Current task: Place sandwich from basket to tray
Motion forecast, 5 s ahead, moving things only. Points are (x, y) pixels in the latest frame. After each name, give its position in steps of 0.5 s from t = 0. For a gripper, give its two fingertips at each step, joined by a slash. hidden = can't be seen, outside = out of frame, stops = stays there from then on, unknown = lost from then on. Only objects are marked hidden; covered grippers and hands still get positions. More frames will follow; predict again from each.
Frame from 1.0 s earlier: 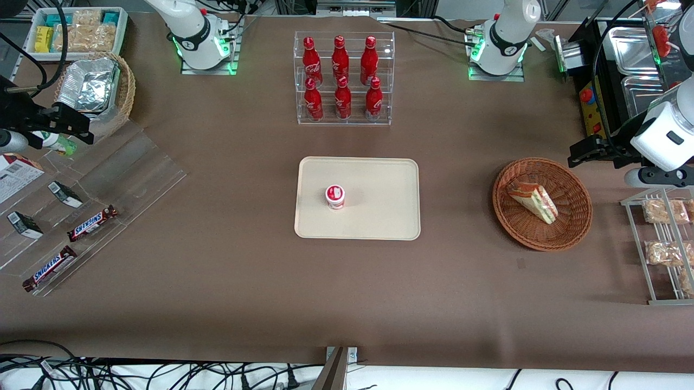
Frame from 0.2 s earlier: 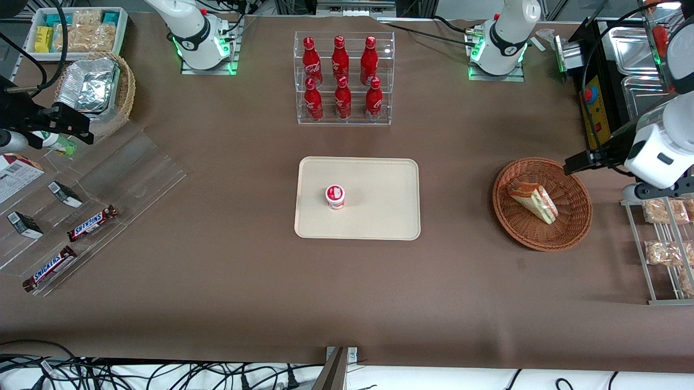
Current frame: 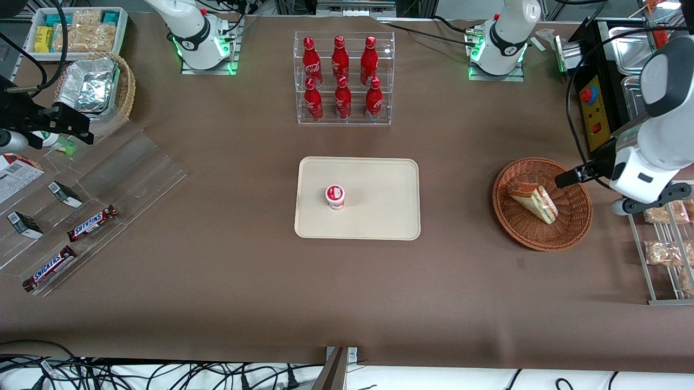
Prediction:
wrapped triangular sandwich: (535, 202) (535, 202) (535, 202) (535, 202) (535, 202) (535, 202) (536, 201) (540, 198) (546, 195) (490, 184) (444, 178)
gripper: (558, 183)/(594, 171) (552, 197)/(579, 178) (542, 204)/(563, 183) (533, 204)/(552, 184) (523, 205)/(543, 187) (522, 205)/(542, 188) (528, 201)/(537, 194) (545, 193)/(550, 189) (543, 187)/(549, 185) (489, 174)/(496, 174) (441, 160)/(446, 161)

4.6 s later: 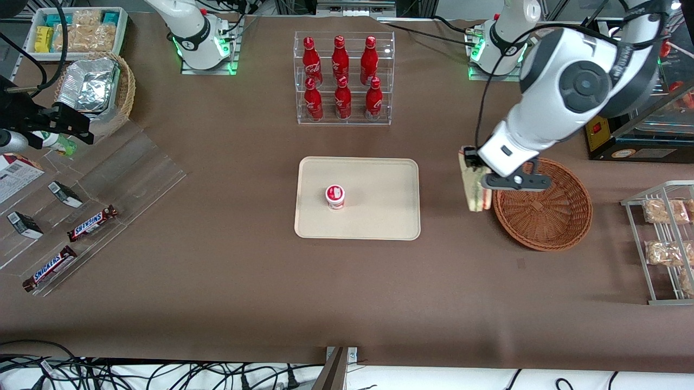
wrapped triangular sandwich: (475, 181) (432, 177) (402, 180) (391, 189) (388, 194) stops
gripper: (474, 169)/(481, 169) (429, 159)/(435, 160) (397, 163)/(402, 164) (388, 176)/(393, 176) (385, 183)/(390, 184) (384, 184)/(390, 185) (374, 183)/(400, 186) (397, 197)/(429, 192) (441, 210)/(475, 198) (479, 202)/(516, 191) (513, 189)/(552, 181)

